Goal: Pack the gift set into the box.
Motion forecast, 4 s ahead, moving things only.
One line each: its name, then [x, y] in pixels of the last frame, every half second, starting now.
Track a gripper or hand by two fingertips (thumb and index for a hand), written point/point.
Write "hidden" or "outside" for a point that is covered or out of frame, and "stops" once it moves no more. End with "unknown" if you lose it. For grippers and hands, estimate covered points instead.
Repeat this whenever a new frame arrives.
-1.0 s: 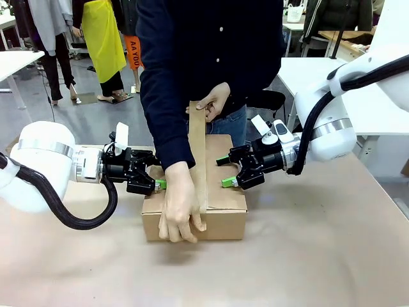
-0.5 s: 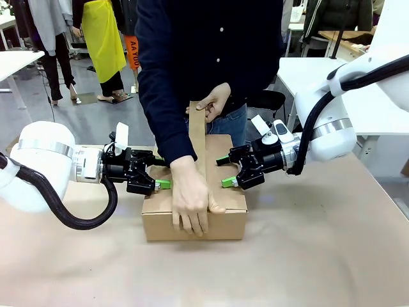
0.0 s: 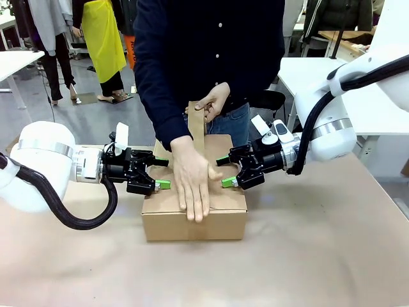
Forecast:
hand on the left: [222, 175]/[206, 215] [218, 144]/[203, 180] [219, 123]/[204, 157] [211, 123]/[203, 148] [201, 121]/[204, 133] [196, 117]/[201, 136] outside outside outside
hand on the right: [196, 107]/[186, 111] [196, 109]/[187, 111] [198, 114]/[194, 120] [201, 123]/[199, 129] [199, 127]/[203, 136] [218, 133]/[225, 143] [226, 139]/[232, 149] [232, 143]/[239, 154] [232, 144]/[238, 155]
robot's left gripper: [170, 186]/[169, 164] [170, 186]/[169, 164] [170, 186]/[169, 164] [170, 186]/[169, 164] [170, 186]/[169, 164] [170, 186]/[169, 164] [170, 186]/[169, 164] [119, 148]/[120, 124] [32, 148]/[29, 130]
robot's right gripper: [217, 165]/[221, 183] [217, 165]/[221, 183] [217, 165]/[221, 183] [217, 165]/[221, 183] [217, 165]/[221, 183] [217, 165]/[221, 183] [217, 165]/[221, 183] [257, 115]/[259, 135] [341, 129]/[332, 143]

